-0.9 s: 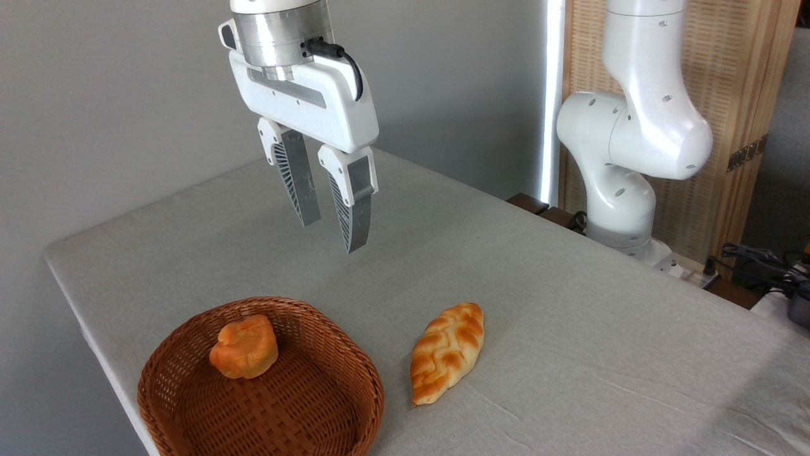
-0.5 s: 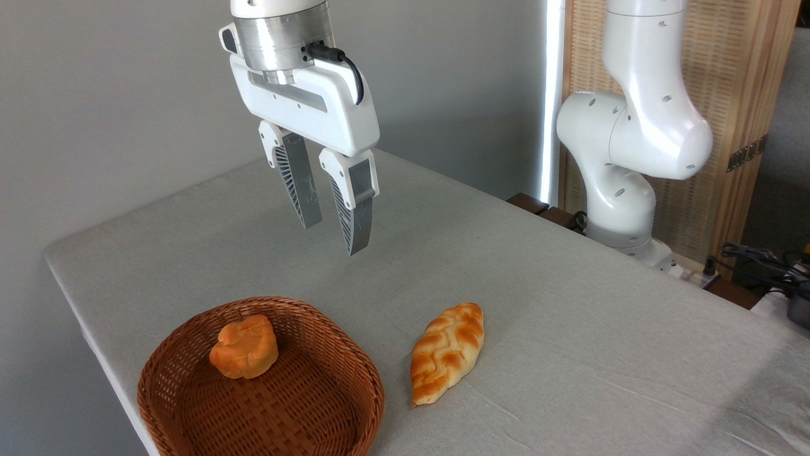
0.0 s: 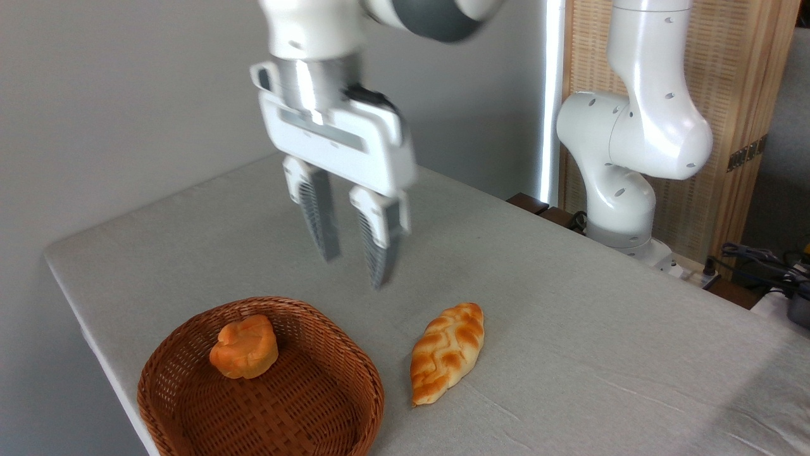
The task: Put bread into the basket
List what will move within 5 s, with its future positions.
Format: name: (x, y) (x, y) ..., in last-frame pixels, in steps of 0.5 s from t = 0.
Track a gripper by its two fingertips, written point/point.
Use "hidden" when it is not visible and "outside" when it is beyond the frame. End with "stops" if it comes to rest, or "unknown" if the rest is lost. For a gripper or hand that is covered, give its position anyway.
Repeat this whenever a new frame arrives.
braided bread loaf: (447, 352) (447, 352) (447, 352) (447, 352) (447, 352) (448, 352) (413, 289) (286, 336) (269, 358) (253, 379) (255, 387)
robot gripper: (333, 260)/(382, 286) (416, 296)/(474, 323) (420, 323)/(474, 349) (426, 331)/(472, 353) (431, 336)/(469, 355) (440, 341)/(457, 350) (409, 274)/(425, 282) (296, 318)/(306, 329) (280, 341)/(287, 354) (264, 364)/(268, 379) (261, 361)/(270, 390)

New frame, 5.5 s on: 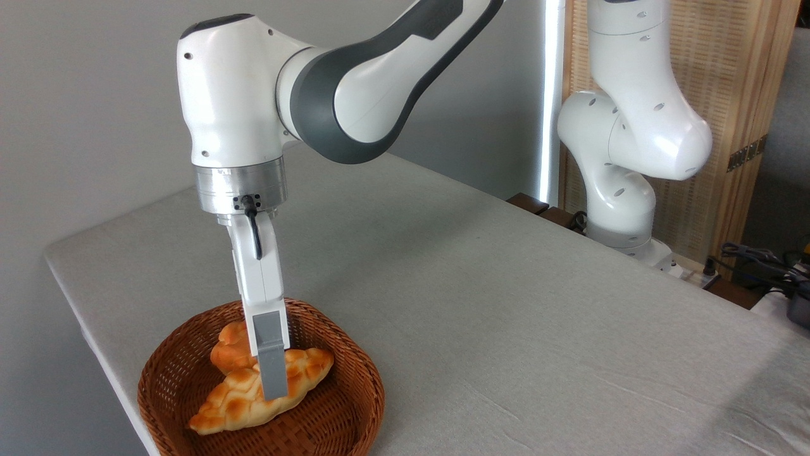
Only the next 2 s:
robot gripper: (261, 351)/(277, 398) (266, 276)/(308, 304) (300, 208)/(347, 233) stops

